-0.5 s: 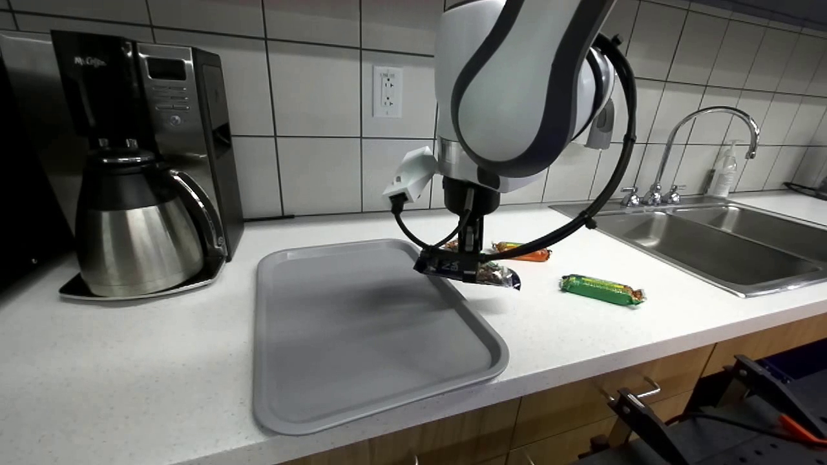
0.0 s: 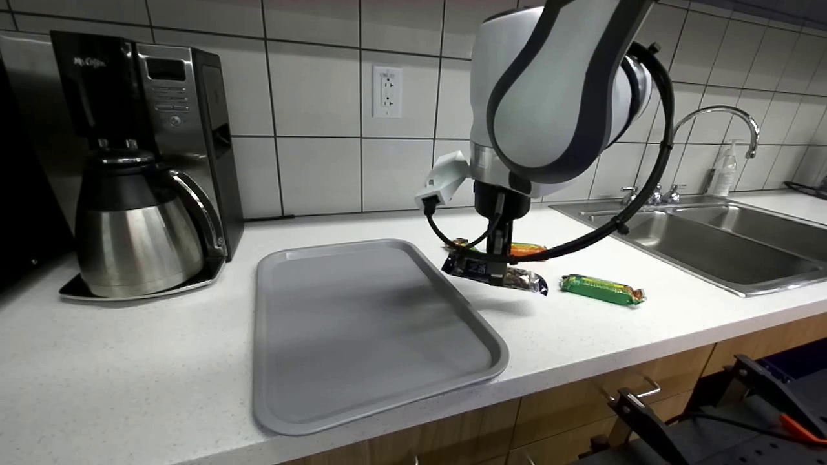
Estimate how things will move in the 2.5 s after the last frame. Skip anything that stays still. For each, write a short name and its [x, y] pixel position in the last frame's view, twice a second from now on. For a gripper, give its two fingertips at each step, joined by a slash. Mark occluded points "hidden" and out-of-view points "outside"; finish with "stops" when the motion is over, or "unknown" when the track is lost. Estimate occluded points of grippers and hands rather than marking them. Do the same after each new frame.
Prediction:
dark-wrapped snack bar: [494, 274] [519, 286] [534, 297] [544, 310] [544, 319] [544, 319]
gripper: [496, 283]/[496, 270] [521, 294]/[522, 282] [538, 305]/[538, 292] [547, 314]/[548, 301] [548, 320]/[550, 289] [542, 316]/[545, 280]

